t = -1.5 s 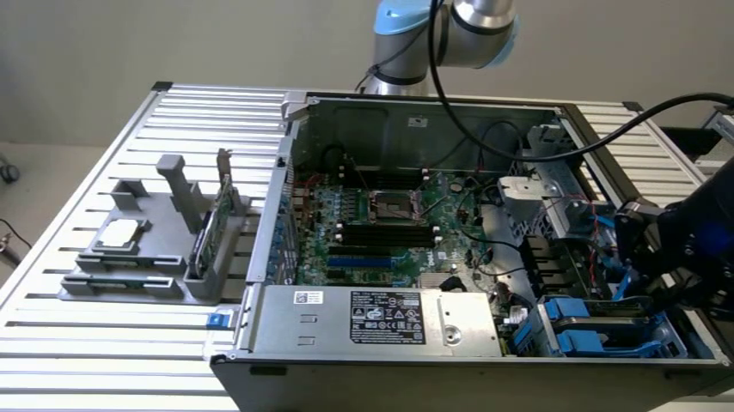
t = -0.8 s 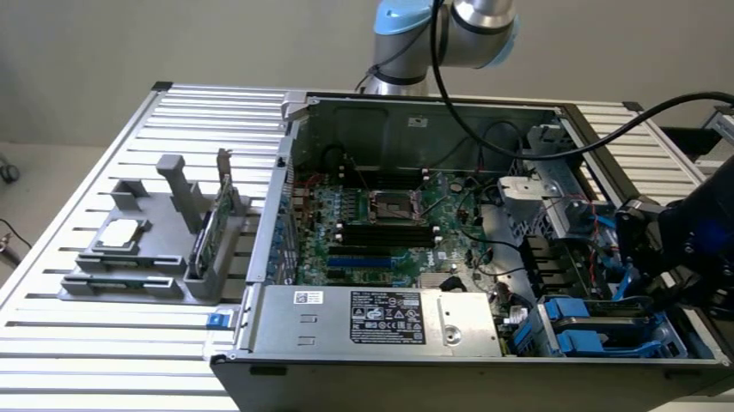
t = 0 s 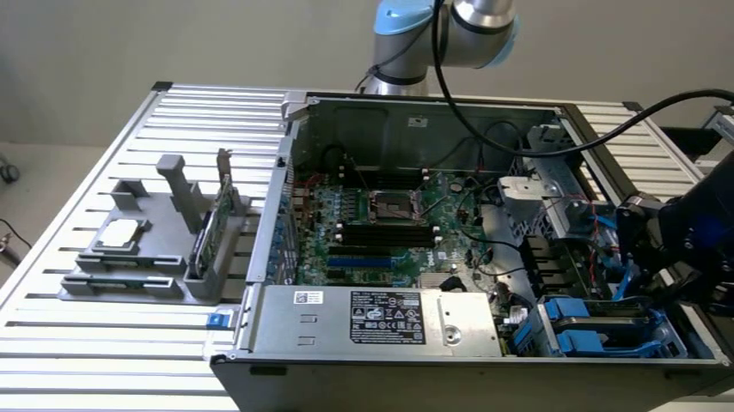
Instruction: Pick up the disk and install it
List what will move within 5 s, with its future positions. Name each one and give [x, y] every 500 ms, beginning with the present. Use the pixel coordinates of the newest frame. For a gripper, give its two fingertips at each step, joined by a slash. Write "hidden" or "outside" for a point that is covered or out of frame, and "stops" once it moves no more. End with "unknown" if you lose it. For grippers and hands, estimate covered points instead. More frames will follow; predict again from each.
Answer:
disk in blue caddy: [616, 268] [616, 268] [616, 268] [616, 268] [616, 268] [615, 267] [614, 267] [608, 266] [602, 265] [596, 263] [595, 262]
black robot gripper: [616, 255]/[628, 294] [616, 255]/[628, 294] [616, 254]/[628, 293] [616, 253]/[628, 292] [616, 253]/[627, 292] [614, 253]/[625, 291] [612, 253]/[624, 290] [608, 252]/[619, 285] [603, 250]/[613, 281] [598, 248]/[607, 277] [596, 247]/[606, 276]

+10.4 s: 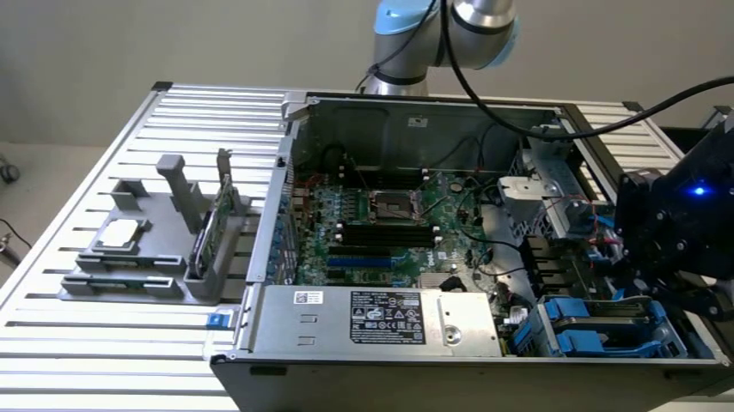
black robot gripper: [601, 250]/[606, 275] [604, 251]/[609, 277] [606, 253]/[611, 280] [602, 256]/[609, 283] [601, 257]/[608, 284] [602, 259]/[609, 285] [603, 260]/[609, 287] stops

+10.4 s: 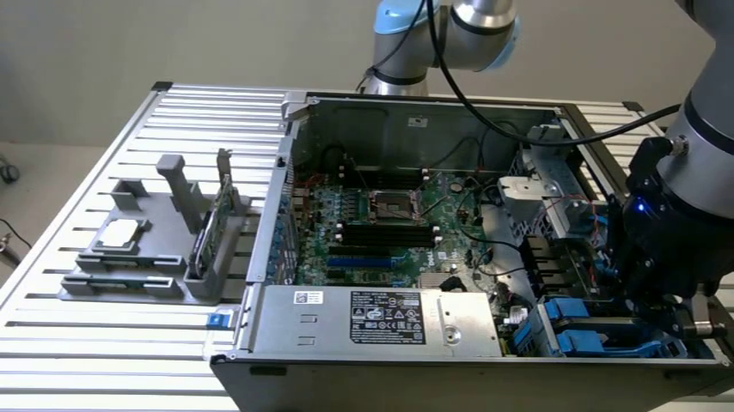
black robot gripper: [606, 269]/[612, 295] [606, 269]/[612, 295] [606, 269]/[612, 295] [607, 269]/[614, 295] [607, 270]/[614, 297] [607, 271]/[614, 297] [605, 269]/[612, 296] [603, 266]/[610, 293] [601, 263]/[609, 291] [597, 261]/[605, 289] [593, 260]/[601, 288]

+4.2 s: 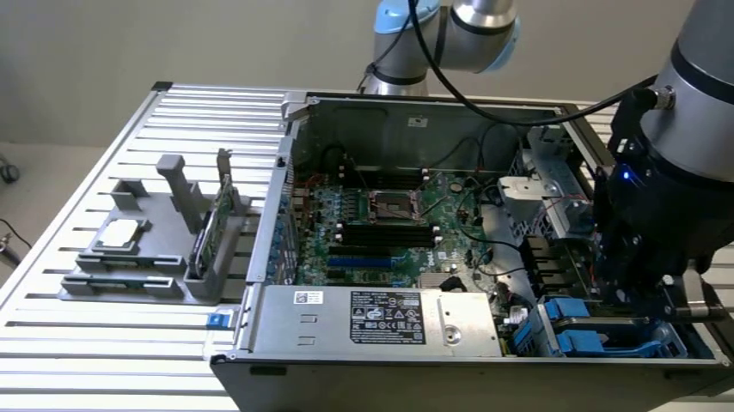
black robot gripper: [600, 262]/[608, 290] [596, 261]/[604, 288] [592, 260]/[600, 287] [591, 260]/[599, 287] [591, 260]/[599, 287] [590, 259]/[598, 286] [589, 255]/[597, 282] [591, 249]/[599, 277] [594, 244]/[602, 272] stops

